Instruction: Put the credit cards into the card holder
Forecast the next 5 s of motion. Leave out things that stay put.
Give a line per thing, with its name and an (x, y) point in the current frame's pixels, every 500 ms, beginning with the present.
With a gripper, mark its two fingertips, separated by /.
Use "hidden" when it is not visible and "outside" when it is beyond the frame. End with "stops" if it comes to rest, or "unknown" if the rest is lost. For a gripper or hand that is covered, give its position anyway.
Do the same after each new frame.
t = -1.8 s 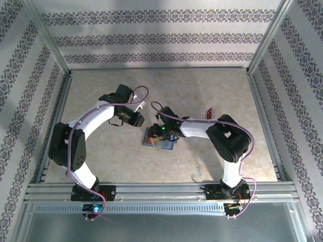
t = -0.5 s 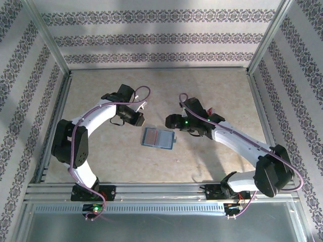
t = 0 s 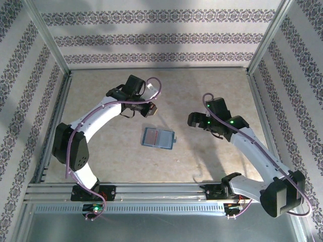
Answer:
robot's left gripper: (156, 111)/(156, 111) (182, 108)/(182, 108) (196, 113)/(196, 113) (199, 118)/(199, 118) (197, 121)/(197, 121) stops
robot's right gripper: (191, 120)/(208, 124) (209, 120)/(225, 127) (208, 116)/(223, 122) (208, 115)/(221, 119) (209, 116)/(222, 120) (211, 116)/(223, 120) (211, 116)/(223, 119) (213, 115)/(221, 118) (213, 116)/(217, 117) stops

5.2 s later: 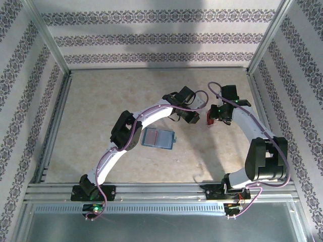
red VIP credit card: (210, 117) (211, 116) (213, 117) (207, 115) (195, 116) (205, 111) (210, 117) (211, 119) stops
clear box with red cards: (205, 118) (206, 119) (207, 123) stops
robot's left gripper: (197, 121)/(197, 121) (199, 125)/(199, 125) (203, 130)/(205, 132) (189, 118)/(194, 123) (154, 109)/(159, 113) (162, 112)/(167, 114) (166, 116)/(171, 117) (165, 116)/(170, 118) (165, 116)/(170, 118) (165, 116)/(169, 119) (173, 118)/(174, 119)
robot's right gripper: (214, 116)/(214, 116) (215, 115)/(215, 115) (218, 118)/(218, 118) (210, 117)/(211, 117) (197, 117)/(197, 117) (205, 112)/(205, 112) (214, 117)/(214, 117) (213, 115)/(214, 115) (213, 117)/(214, 117) (215, 117)/(219, 116) (215, 119)/(225, 117)

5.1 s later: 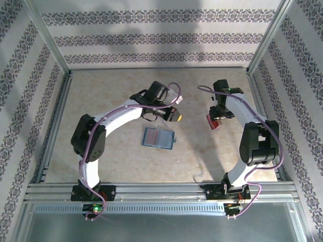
robot's left gripper: (180, 119)/(180, 119) (204, 126)/(204, 126) (204, 129)/(204, 129) (204, 129)/(204, 129) (204, 129)/(204, 129) (203, 129)/(204, 129) (203, 129)/(204, 129) (203, 128)/(203, 129) (202, 117)/(207, 118) (203, 118)/(208, 117) (203, 120)/(208, 118)

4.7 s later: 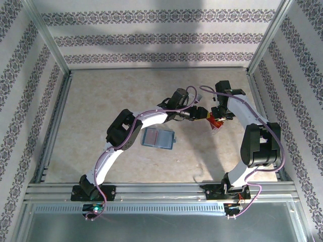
red VIP credit card: (215, 120) (215, 120) (216, 120) (215, 119) (192, 116) (171, 123) (166, 127) (166, 126) (165, 126) (168, 128) (167, 131)
robot's left gripper: (204, 118)/(209, 117) (204, 119)/(208, 118) (206, 117)/(208, 117) (208, 117)/(208, 117) (190, 109)/(190, 109) (161, 122)/(161, 122) (160, 123)/(160, 123) (159, 121)/(159, 121) (159, 122)/(159, 122) (159, 119)/(159, 122) (145, 111)/(148, 114)
robot's right gripper: (219, 119)/(224, 119) (220, 119)/(224, 119) (220, 119)/(224, 119) (219, 115)/(226, 115) (208, 109)/(215, 110) (182, 116)/(187, 117) (169, 125)/(172, 125) (169, 127)/(170, 127) (169, 126)/(170, 126) (170, 127)/(170, 127) (174, 132)/(174, 132)

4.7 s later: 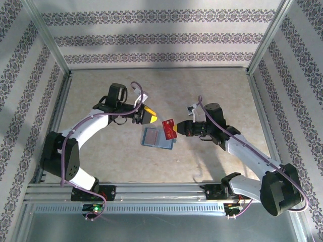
red VIP credit card: (170, 129) (166, 132) (163, 136) (160, 138) (159, 137) (159, 137) (159, 137) (159, 136) (159, 136) (157, 137) (156, 137)
robot's left gripper: (156, 115)/(157, 119) (142, 118)/(144, 119) (148, 129)/(148, 129) (147, 135)/(147, 135) stops
robot's right gripper: (173, 128)/(173, 128) (172, 133)/(172, 133) (166, 136)/(166, 136) (164, 136)/(164, 136) (163, 136)/(163, 136) (164, 137)/(164, 137) (164, 138)/(164, 138) (164, 138)/(164, 138) (163, 136)/(164, 136) (160, 137)/(161, 137) (160, 137)/(161, 138)

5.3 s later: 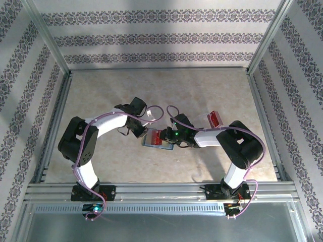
robot's left gripper: (143, 133)/(144, 134) (142, 137)/(142, 138) (142, 137)/(143, 138) (143, 138)/(144, 139) (143, 138)/(144, 139) (143, 139)/(144, 139) (144, 139)/(145, 140) (144, 138)/(145, 139) (136, 128)/(143, 135) (133, 124)/(140, 131) (131, 124)/(139, 130)
robot's right gripper: (160, 137)/(162, 138) (159, 139)/(160, 139) (158, 139)/(159, 139) (157, 138)/(157, 138) (156, 139)/(157, 139) (155, 139)/(157, 140) (157, 138)/(160, 139) (167, 134)/(168, 134) (191, 123)/(197, 124) (197, 124)/(203, 125) (194, 124)/(196, 124)

